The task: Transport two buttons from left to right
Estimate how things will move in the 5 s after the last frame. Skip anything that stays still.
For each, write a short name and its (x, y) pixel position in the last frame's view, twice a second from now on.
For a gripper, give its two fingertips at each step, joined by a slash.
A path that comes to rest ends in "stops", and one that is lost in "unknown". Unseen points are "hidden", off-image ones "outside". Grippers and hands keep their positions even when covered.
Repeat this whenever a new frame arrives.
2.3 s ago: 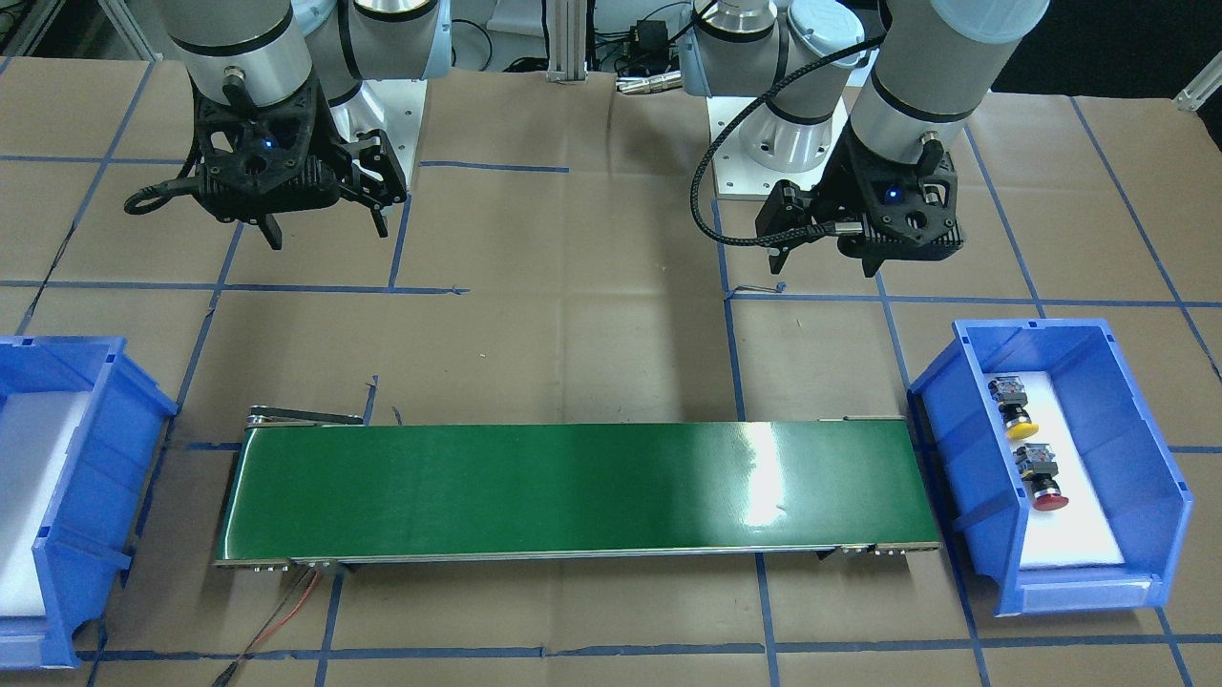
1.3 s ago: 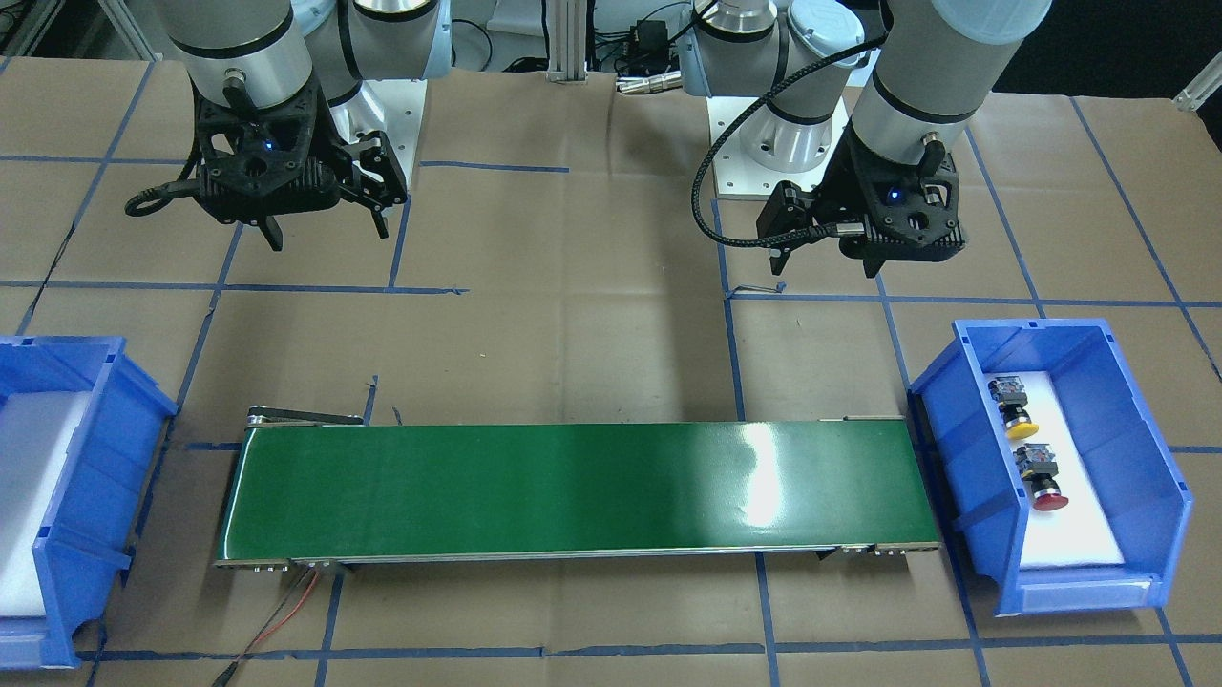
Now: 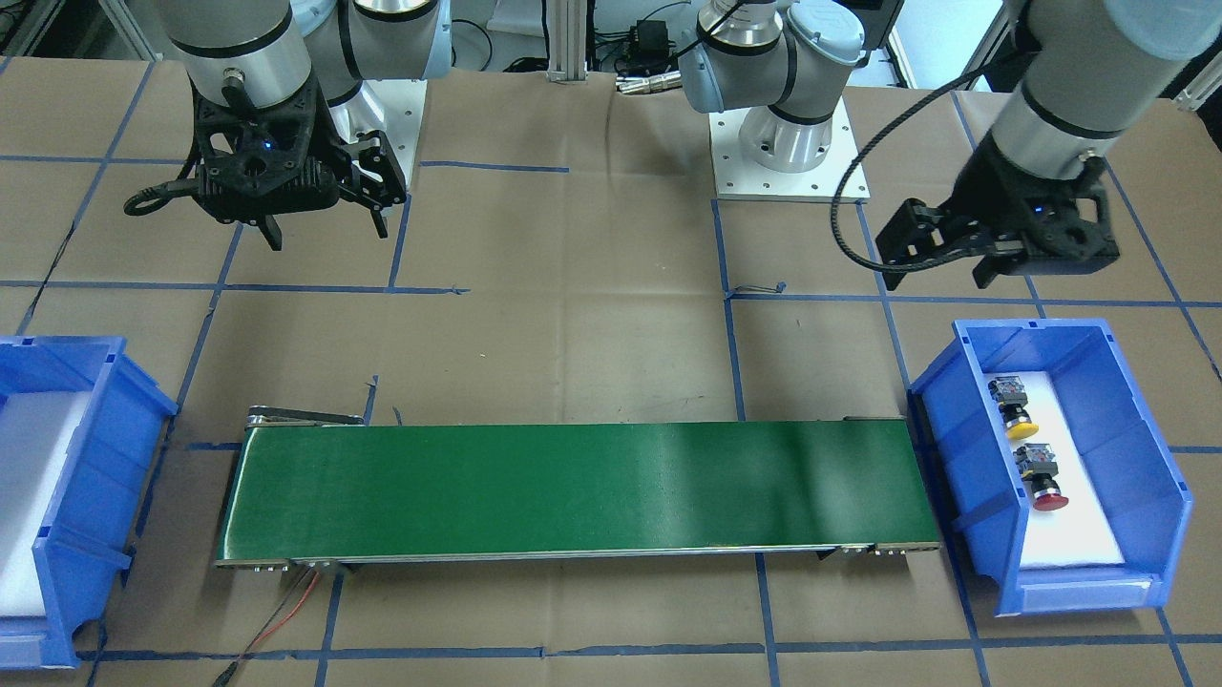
yellow push button: (1014, 406) (1014, 406) (1014, 406) (1014, 406) (1014, 406) (1015, 406) (1024, 406) (1033, 406) (1043, 406) (1051, 404) (1059, 403)
robot's left gripper: (968, 283)/(886, 284) (1086, 279)/(1008, 281) (1137, 309)/(1064, 311) (1112, 354)/(1042, 356) (1068, 387)/(1004, 389) (1045, 403)/(984, 404) (1032, 403)/(974, 405) (1016, 408)/(988, 409) (1054, 403)/(1025, 404) (1112, 374)/(1080, 374) (1076, 397)/(1039, 393)

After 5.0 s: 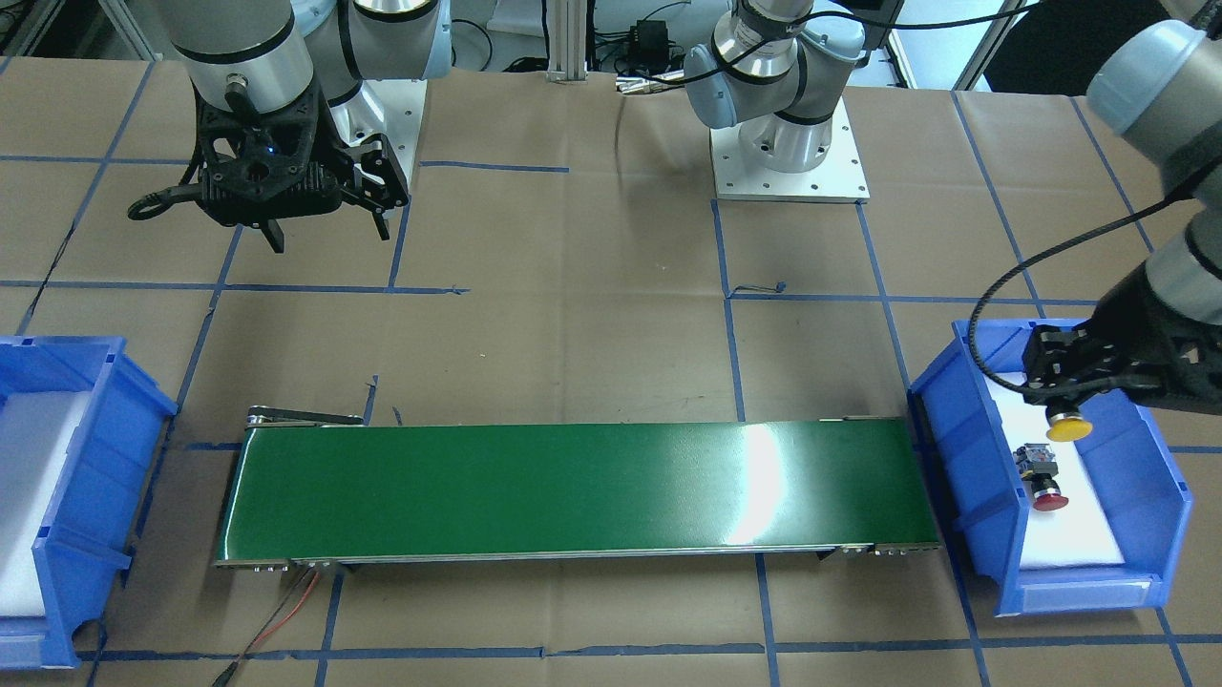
yellow push button: (1060, 403) (973, 425) (886, 448) (835, 466) (836, 475) (829, 481) (810, 481) (790, 481) (772, 482) (754, 482) (736, 483)
robot's left gripper: (1067, 399)/(1029, 395) (931, 417)/(894, 412) (862, 441)/(828, 437) (844, 464)/(811, 460) (848, 474)/(815, 472) (872, 472)/(810, 469) (918, 429)/(833, 425) (940, 379)/(850, 374) (999, 385)/(908, 380) (1122, 394)/(1033, 385) (1167, 395)/(1087, 390)

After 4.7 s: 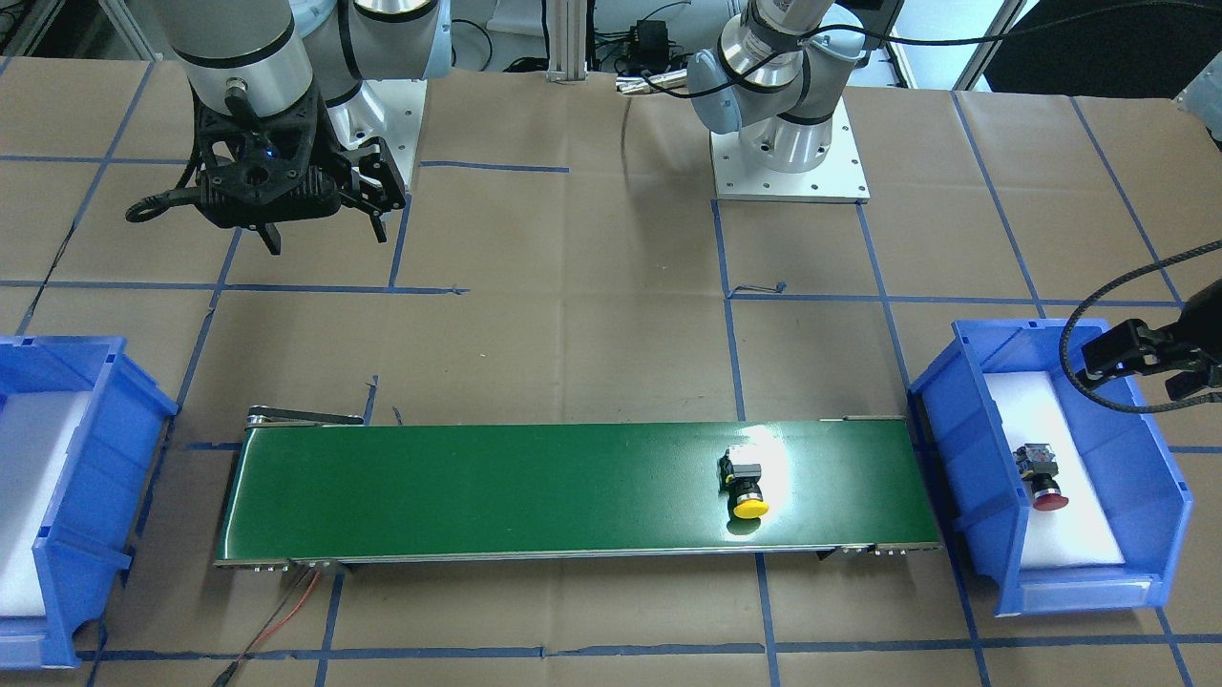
yellow push button: (745, 483) (727, 483) (710, 483) (692, 483) (675, 483) (660, 484) (644, 485) (627, 485) (610, 485) (600, 485) (577, 485)
red push button: (1041, 475) (1041, 475) (1041, 475) (1041, 475) (1041, 475) (1041, 475) (1051, 474) (1079, 438) (1111, 385) (1074, 380) (957, 397)
robot's left gripper: (1162, 392)/(1078, 385) (1159, 412)/(1082, 408) (1130, 442)/(1056, 439) (1095, 458)/(1026, 457) (1073, 471)/(1008, 470) (1066, 476)/(1008, 475) (1054, 480)/(1026, 479) (1089, 454)/(1057, 454) (1120, 389)/(1087, 388) (1061, 384)/(1025, 383) (947, 391)/(911, 389)
robot's right gripper: (379, 237)/(283, 248) (380, 238)/(284, 248) (380, 238)/(284, 249) (380, 241)/(285, 252) (380, 242)/(284, 253) (381, 248)/(286, 259) (383, 250)/(288, 262) (383, 252)/(289, 264) (384, 259)/(290, 270) (384, 266)/(290, 273) (384, 276)/(288, 283)

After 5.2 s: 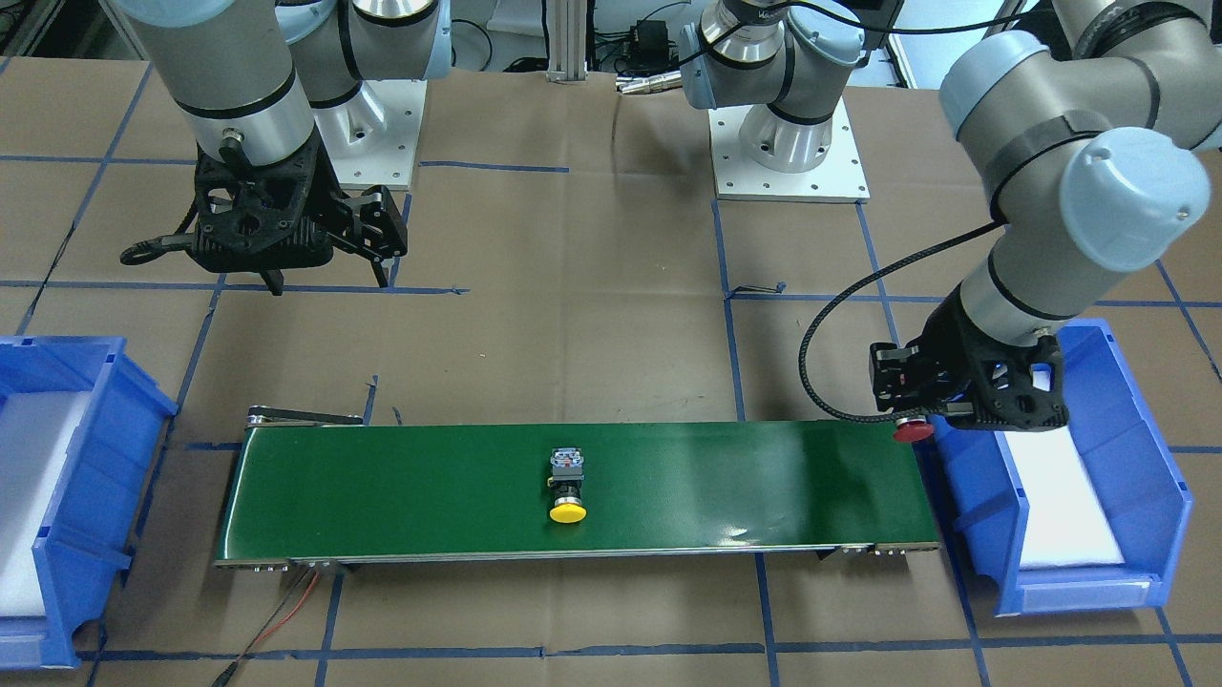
yellow push button: (567, 485) (548, 486) (529, 486) (514, 487) (496, 487) (474, 487) (450, 489) (432, 490) (413, 490) (336, 478) (227, 459)
red push button: (907, 405) (888, 435) (869, 466) (860, 477) (845, 477) (824, 477) (802, 477) (783, 478) (764, 479) (745, 479) (726, 480)
robot's left gripper: (919, 402)/(884, 401) (884, 443)/(851, 440) (877, 471)/(845, 468) (875, 476)/(841, 473) (923, 472)/(844, 466) (937, 390)/(851, 389) (895, 287)/(808, 288) (891, 277)/(804, 277) (898, 285)/(810, 287) (889, 284)/(800, 286) (887, 285)/(798, 286)
robot's right gripper: (382, 281)/(286, 288) (379, 284)/(283, 290) (383, 289)/(287, 296) (389, 330)/(294, 336) (406, 403)/(314, 411) (450, 436)/(365, 450) (436, 479)/(353, 485) (431, 481)/(350, 482) (434, 475)/(355, 475) (428, 479)/(354, 478) (370, 492)/(335, 491)

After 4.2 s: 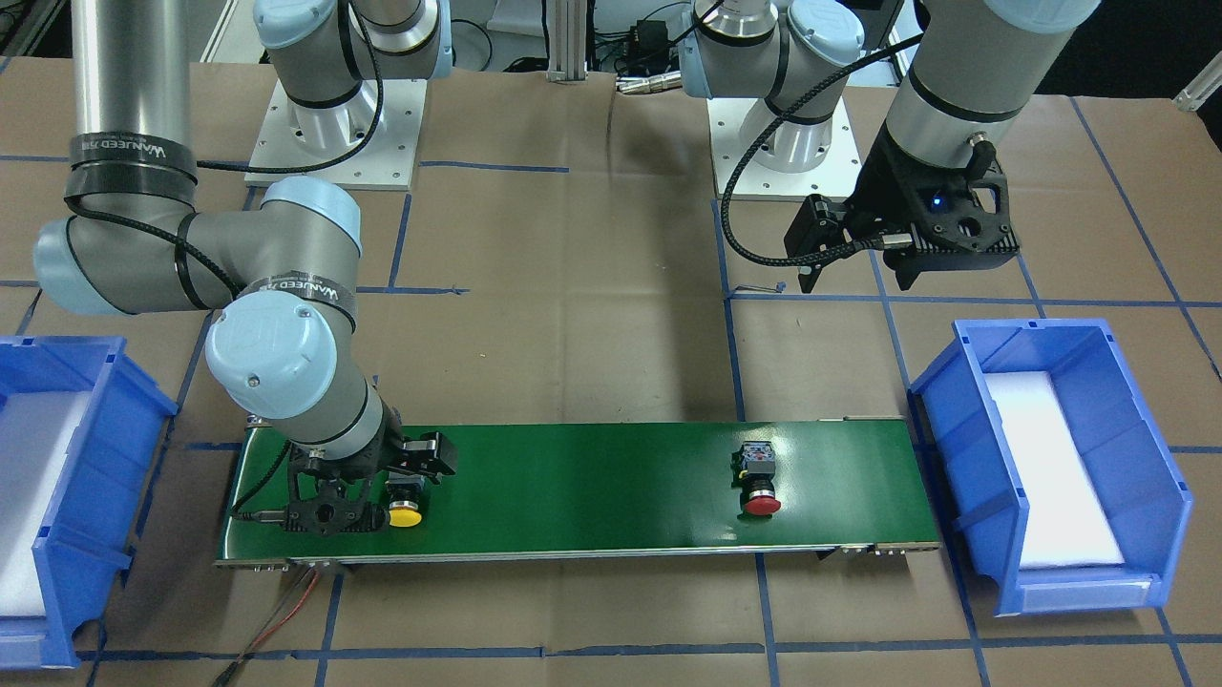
yellow push button: (407, 490) (298, 471) (189, 452) (91, 436) (66, 440) (41, 445) (26, 446) (39, 437) (45, 437) stops
red push button: (758, 479) (739, 480) (720, 480) (700, 481) (680, 481) (660, 481) (640, 481) (621, 481) (602, 482) (583, 483) (564, 483)
robot's right gripper: (435, 475)/(357, 474) (416, 482)/(358, 481) (328, 488)/(291, 487) (100, 426)/(56, 425) outside (30, 451)/outside (51, 444)/(16, 444) (64, 437)/(30, 437) (74, 434)/(36, 434) (46, 437)/outside (8, 415)/outside

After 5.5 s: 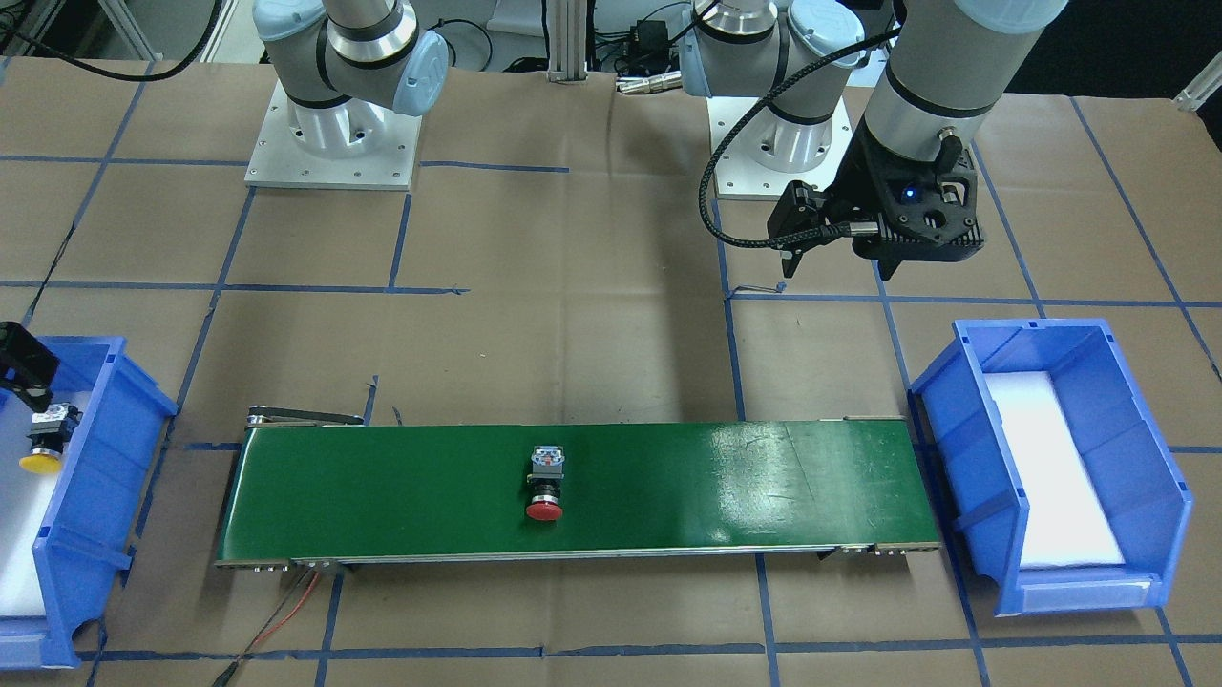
red push button: (546, 483) (521, 484) (497, 485) (477, 485) (457, 485) (437, 485) (418, 486) (398, 487) (379, 488) (257, 475) (129, 460)
robot's right gripper: (77, 402)/outside (255, 379)/(151, 374) (259, 382)/(154, 373) (259, 387)/(155, 378) (295, 386)/(200, 378) (360, 403)/(277, 399) (409, 451)/(328, 447) (416, 479)/(339, 475) (418, 486)/(349, 483) (388, 476)/(353, 474) (281, 452)/(239, 448)

